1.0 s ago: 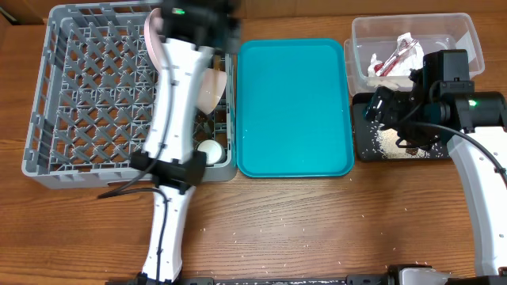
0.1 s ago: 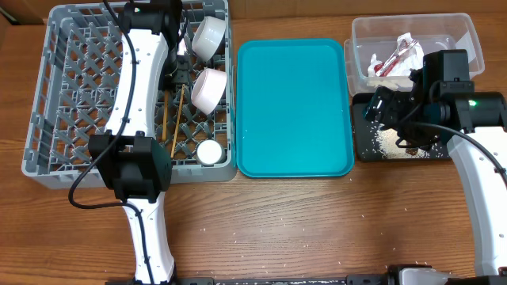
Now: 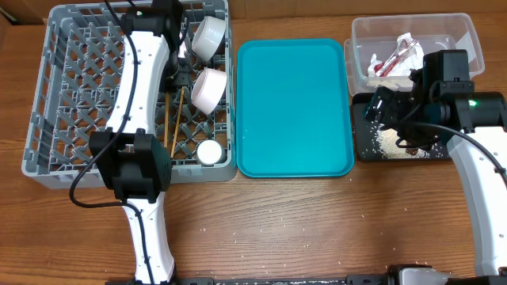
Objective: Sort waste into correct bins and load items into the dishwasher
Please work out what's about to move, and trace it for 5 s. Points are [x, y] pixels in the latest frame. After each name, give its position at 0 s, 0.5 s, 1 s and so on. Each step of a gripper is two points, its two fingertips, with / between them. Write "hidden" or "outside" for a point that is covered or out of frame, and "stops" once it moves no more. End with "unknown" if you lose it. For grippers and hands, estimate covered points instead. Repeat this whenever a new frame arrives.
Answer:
wooden chopstick: [166, 111] [182, 123] stops
robot's left gripper: [168, 92]/[168, 92] [153, 98]/[191, 100] [136, 59]/[189, 61] [120, 97]/[183, 97] [136, 163]/[187, 165] [178, 176]/[222, 190] [174, 175]/[219, 192] [145, 159]/[192, 166] [131, 160]/[178, 162] [143, 165]/[187, 170] [143, 165]/[187, 170]

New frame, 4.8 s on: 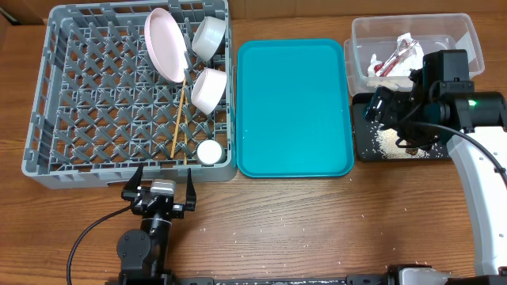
robot's right gripper: [364, 112]/[401, 131] [364, 112]/[401, 131] [364, 116]/[401, 135] [357, 103]/[396, 111] [369, 79]/[416, 72] [360, 130]/[403, 119] [354, 159]/[395, 147] [354, 166]/[394, 154] stops

